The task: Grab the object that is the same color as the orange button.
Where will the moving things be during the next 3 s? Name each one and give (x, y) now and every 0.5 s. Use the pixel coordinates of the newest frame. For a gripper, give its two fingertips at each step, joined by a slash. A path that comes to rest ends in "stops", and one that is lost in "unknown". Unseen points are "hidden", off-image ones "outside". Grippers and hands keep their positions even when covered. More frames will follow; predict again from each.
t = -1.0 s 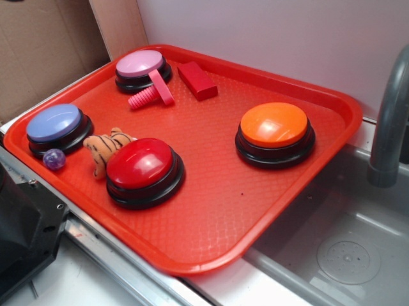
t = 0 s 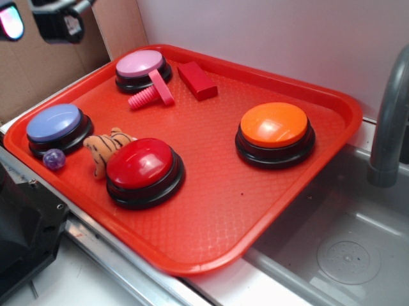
orange striped plush tiger: (110, 152) (110, 152) (110, 152) (106, 157) (102, 162) (91, 142) (81, 122)
robot's right gripper: (17, 37)/(63, 38) (53, 87)/(104, 86) (79, 120)/(130, 115) (97, 150)/(146, 145) (99, 163)/(143, 156) (103, 163)/(136, 157) (85, 124)/(119, 120)

